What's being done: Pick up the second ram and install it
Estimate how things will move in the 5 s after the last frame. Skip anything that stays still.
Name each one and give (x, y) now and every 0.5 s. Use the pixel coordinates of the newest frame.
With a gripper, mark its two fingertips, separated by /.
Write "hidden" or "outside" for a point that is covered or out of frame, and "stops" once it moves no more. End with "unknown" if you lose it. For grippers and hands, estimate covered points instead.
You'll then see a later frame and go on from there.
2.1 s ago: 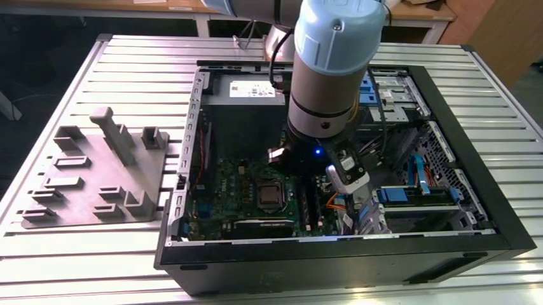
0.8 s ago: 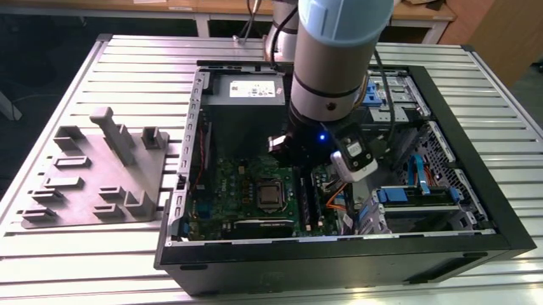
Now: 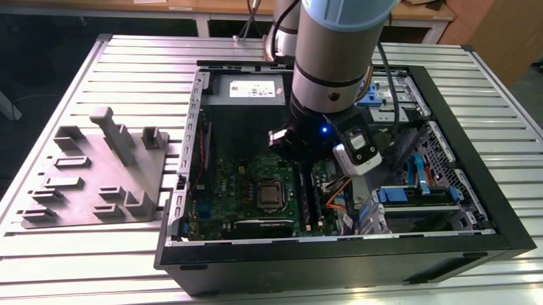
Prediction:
gripper: (310, 175)/(305, 175) (311, 174)/(306, 174) (311, 173)/(306, 174) (309, 173)/(307, 173) (308, 173)/(308, 173) (308, 173)/(308, 173) (308, 172)/(308, 172) (308, 169)/(307, 169) (307, 166)/(307, 166) stops

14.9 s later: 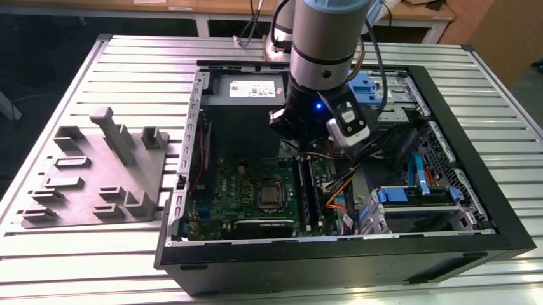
gripper: (305, 153)/(305, 153) (305, 153)/(305, 153) (305, 153)/(305, 153) (305, 155)/(305, 155) (306, 157)/(306, 157) (306, 159)/(306, 159) (307, 162)/(306, 162) (307, 165)/(307, 165) (307, 167)/(307, 167) (308, 168)/(308, 168) (308, 171)/(308, 171)

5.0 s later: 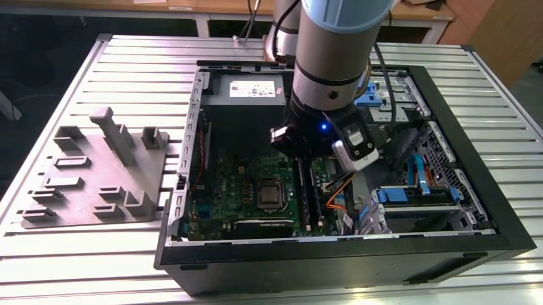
gripper: (308, 171)/(308, 171) (309, 175)/(308, 175) (309, 179)/(309, 179) (310, 184)/(310, 184) (311, 189)/(311, 189) (311, 192)/(311, 192) (312, 195)/(312, 195) (312, 197)/(312, 197) (312, 198)/(312, 198) (311, 201)/(311, 201) (311, 204)/(311, 204)

